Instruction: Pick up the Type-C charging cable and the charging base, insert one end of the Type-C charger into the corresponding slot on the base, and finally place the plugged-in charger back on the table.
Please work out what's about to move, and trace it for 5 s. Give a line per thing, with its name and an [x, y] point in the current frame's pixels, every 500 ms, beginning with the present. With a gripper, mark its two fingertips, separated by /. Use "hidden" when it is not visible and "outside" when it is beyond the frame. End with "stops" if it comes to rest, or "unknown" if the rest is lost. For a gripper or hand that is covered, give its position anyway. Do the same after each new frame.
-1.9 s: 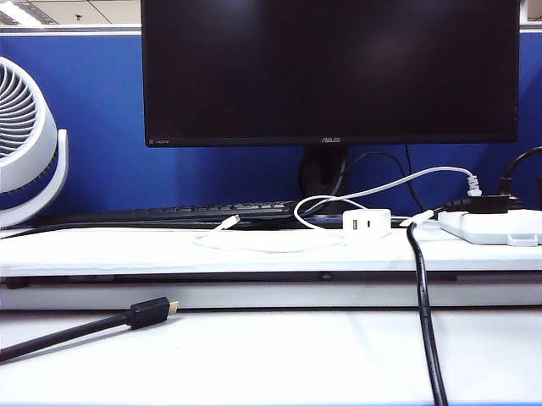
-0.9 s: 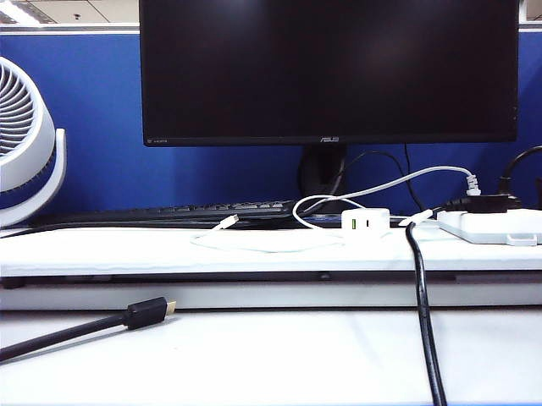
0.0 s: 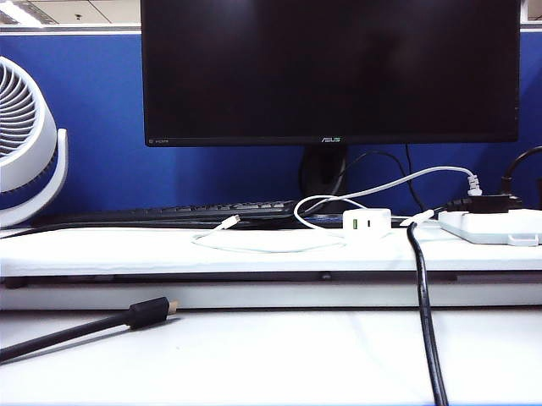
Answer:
white charging base: [366, 222] [366, 222] [366, 222] [366, 222] [366, 222] [366, 222] [366, 222] [363, 222] [351, 219] [345, 131] [336, 31]
robot's left gripper: outside [79, 19]/[82, 18] [151, 37]/[154, 36] [145, 46]/[158, 39] [148, 45]/[161, 36] [150, 43]/[162, 34] [155, 40]/[166, 30] [154, 42]/[165, 33] [153, 43]/[165, 34] [153, 44]/[165, 35] [155, 39]/[167, 30]
robot's right gripper: outside outside [360, 107]/[386, 116] [339, 135]/[387, 159] [344, 166]/[398, 188] [344, 188]/[402, 204] [335, 206]/[392, 222] [337, 225]/[395, 240] [339, 228]/[373, 239] [303, 155]/[330, 175] [323, 18]/[345, 47]

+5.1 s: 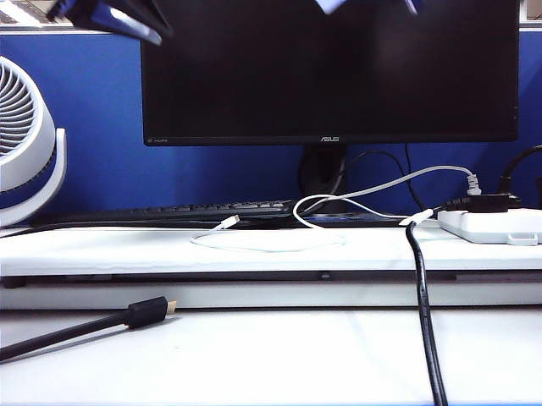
white Type-C cable: [305, 225] [305, 225] [305, 225] [305, 225] [305, 225] [305, 225] [305, 225] [305, 225] [305, 225] [307, 226] [303, 197]
robot's left gripper: [160, 42]/[172, 34] outside [213, 125]/[226, 116] [222, 184]/[241, 190] [231, 164]/[249, 168] [225, 203]/[242, 206] [229, 220]/[246, 223] [232, 233]/[249, 237] [236, 235]/[251, 239] [239, 235]/[242, 236] [256, 126]/[259, 125]
robot's right gripper: outside/[333, 0] outside outside outside outside outside outside outside outside outside outside

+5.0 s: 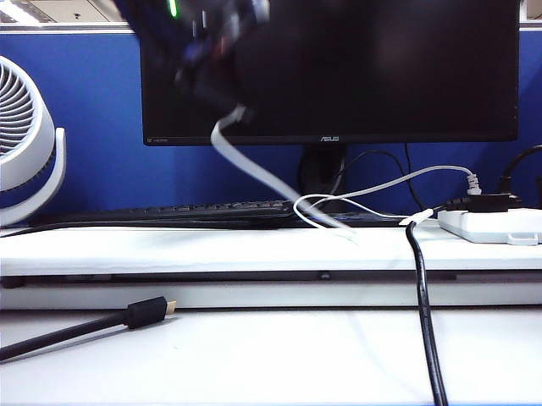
white Type-C cable: [303, 195] [319, 162] [348, 130] [361, 119] [368, 114] stops
robot's left gripper: [259, 118]/[262, 117] [284, 0]/outside outside outside stops

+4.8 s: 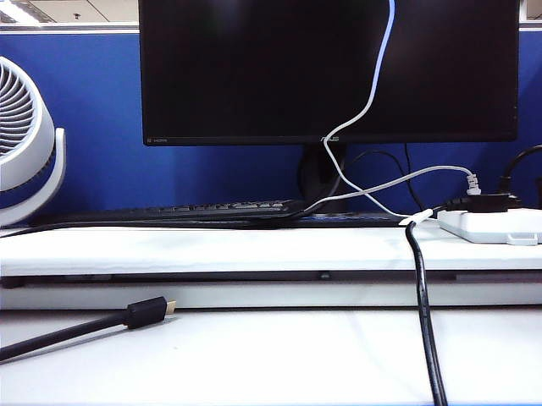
white Type-C cable: [365, 113] [364, 113] [364, 113] [366, 114] [367, 114] [368, 114] [367, 115] [366, 116] [366, 118] [367, 121] [388, 131]

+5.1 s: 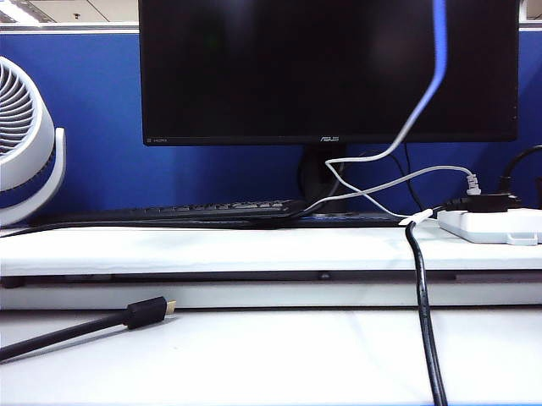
white Type-C cable: [392, 133] [393, 138] [389, 149] [370, 177] [348, 209] [335, 228] stops
robot's left gripper: outside outside outside [289, 47]/[294, 41] [301, 188]/[308, 183] [259, 184]/[275, 177] [233, 204]/[251, 197] [233, 212]/[252, 209] [237, 225]/[256, 222] [243, 240]/[262, 237] [246, 240]/[264, 238]

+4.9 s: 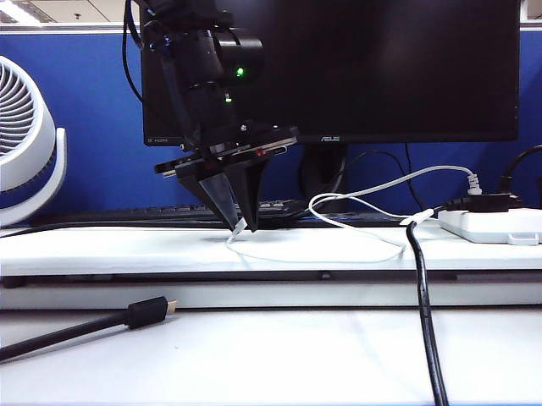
white Type-C cable: [335, 229] [340, 228] [366, 170] [388, 145] [396, 130] [397, 124] [397, 122] [396, 121] stops
robot's left gripper: [246, 240]/[264, 237] [253, 240]/[259, 239] [340, 11]/[343, 4] outside outside outside outside stops

